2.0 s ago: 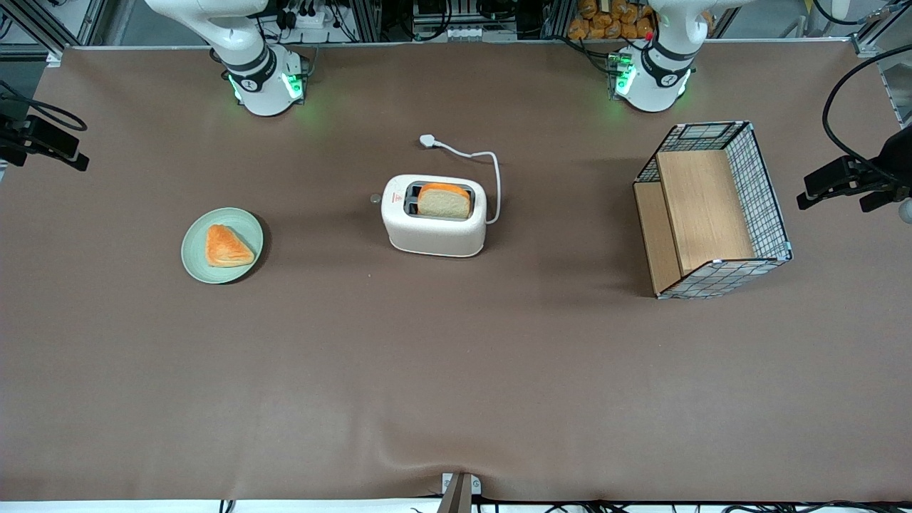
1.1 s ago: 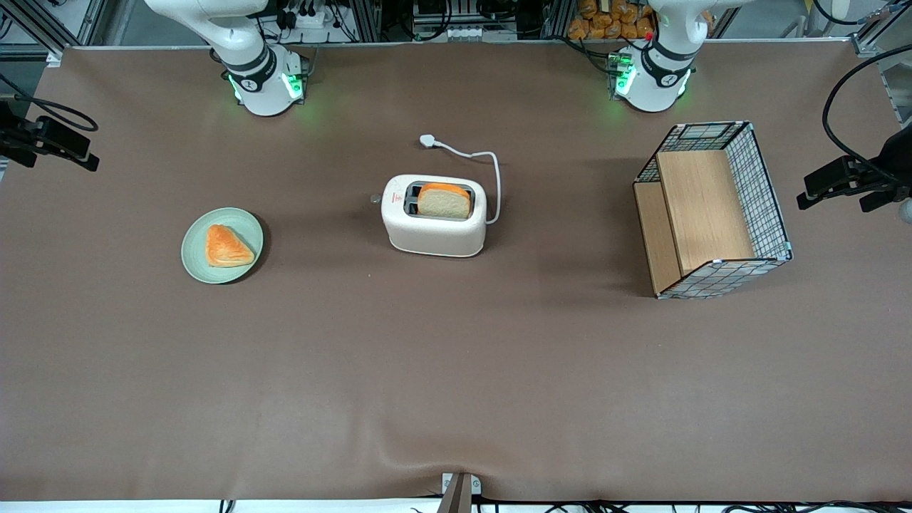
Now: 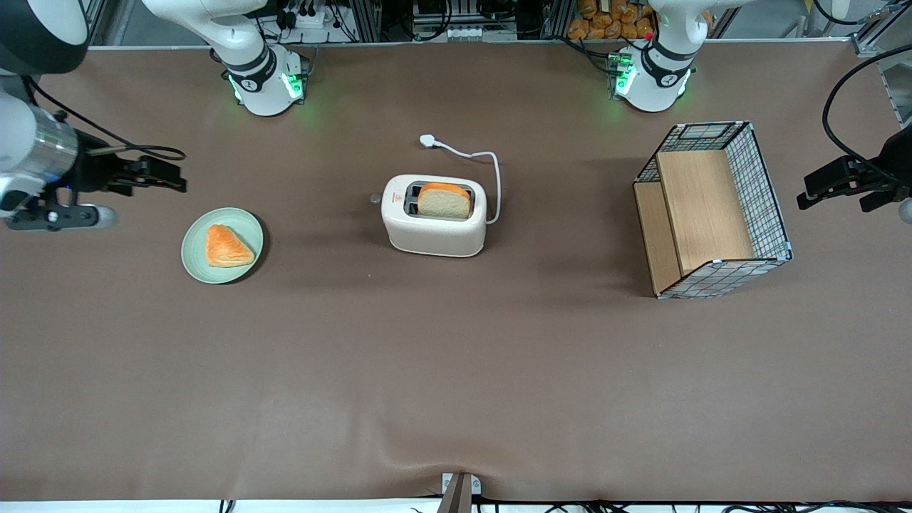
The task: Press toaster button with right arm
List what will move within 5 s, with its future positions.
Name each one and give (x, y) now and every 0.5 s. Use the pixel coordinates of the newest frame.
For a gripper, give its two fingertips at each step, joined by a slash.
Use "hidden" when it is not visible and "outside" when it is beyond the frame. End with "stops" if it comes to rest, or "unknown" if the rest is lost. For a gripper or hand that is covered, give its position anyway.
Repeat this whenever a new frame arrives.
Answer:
gripper: (134, 190)/(184, 187) (201, 187)/(242, 184) (240, 175)/(282, 175) (267, 177)/(306, 178) (324, 180)/(341, 181) (354, 190)/(355, 190) (365, 188)/(366, 188) (376, 193)/(377, 193) (377, 197)/(379, 197) (378, 200)/(379, 200) (379, 204)/(380, 204)

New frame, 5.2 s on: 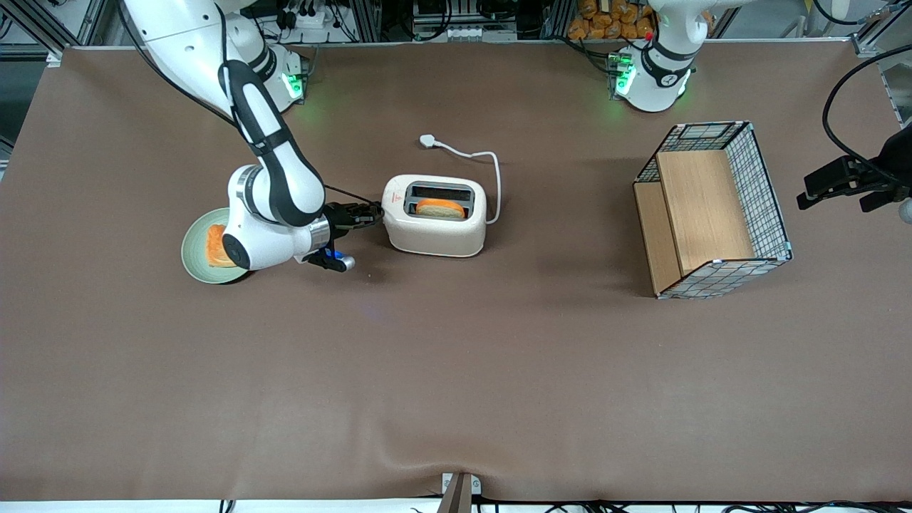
gripper: (379, 205)/(381, 205) (379, 205)/(381, 206) (366, 208)/(371, 209) (307, 223)/(328, 225) (257, 236)/(290, 235) (222, 245)/(261, 242) (154, 243)/(198, 239) (74, 219)/(124, 218) (55, 198)/(107, 201) (55, 185)/(109, 189) (35, 166)/(92, 170)

